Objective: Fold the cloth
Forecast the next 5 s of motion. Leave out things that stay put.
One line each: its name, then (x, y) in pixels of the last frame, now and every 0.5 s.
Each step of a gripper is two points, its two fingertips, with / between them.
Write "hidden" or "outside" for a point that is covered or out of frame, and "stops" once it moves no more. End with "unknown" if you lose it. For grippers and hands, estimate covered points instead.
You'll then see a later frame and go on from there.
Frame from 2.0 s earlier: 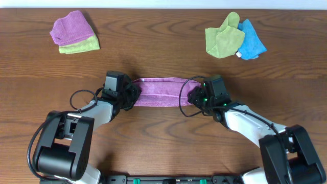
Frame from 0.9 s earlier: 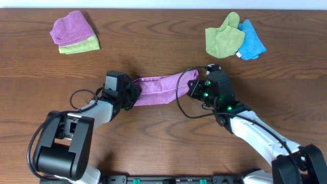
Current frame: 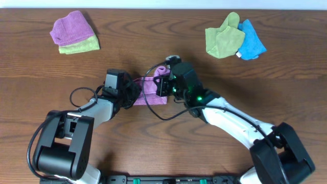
purple cloth: (152, 89) (149, 90) (147, 90) (145, 90) stops
robot's left gripper: (140, 90)/(141, 89) (139, 89)/(139, 89) (136, 84)/(136, 84) (108, 77)/(108, 77) (104, 78)/(104, 78) (103, 79)/(104, 79) (96, 83)/(106, 73) (95, 98)/(108, 84) (114, 111)/(127, 96) (125, 118)/(133, 101) (126, 112)/(132, 94)
robot's right gripper: (153, 79)/(153, 79) (146, 84)/(146, 84) (143, 86)/(143, 86) (136, 87)/(136, 87) (130, 92)/(130, 92) (118, 96)/(136, 90) (143, 98)/(161, 88) (197, 122)/(219, 113) (210, 134)/(233, 129) stops

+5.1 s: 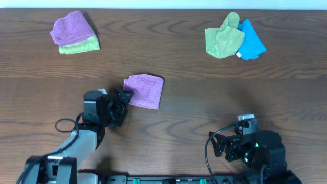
purple cloth: (143, 91) (144, 87) (145, 84) (139, 63) (109, 20) (93, 4) (83, 3) (82, 10) (80, 18) (78, 23) (76, 27)
robot's left gripper: (127, 109)/(133, 92) (136, 103)/(140, 94) (135, 98)/(135, 98) (134, 67)/(134, 67) (106, 11)/(107, 11) outside outside (78, 5)/(78, 4) (75, 20)/(75, 19) (71, 30)/(71, 29) (63, 41)/(71, 31)

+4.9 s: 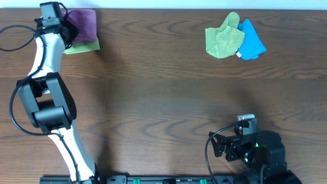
robot's left gripper: (66, 38)/(72, 30) (52, 49)/(65, 31) (50, 33)/(66, 14) (88, 40)/(107, 24) (125, 62)/(149, 57) (86, 98)/(111, 92) (86, 121)/(111, 121) (82, 130)/(107, 131) (79, 131)/(105, 131) stops
robot's right gripper: (210, 134)/(233, 129) (210, 134)/(233, 129) (210, 134)/(233, 129) (210, 134)/(233, 129) (210, 134)/(233, 129) (210, 134)/(233, 129) (210, 134)/(233, 129) (210, 134)/(233, 129) (210, 134)/(233, 129) (210, 134)/(233, 129) (223, 126)/(251, 119)

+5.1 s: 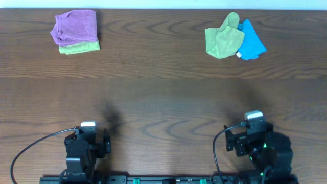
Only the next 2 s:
robot's right gripper: (225, 127)/(253, 120) (227, 130)/(253, 127) (232, 128)/(259, 128) stops

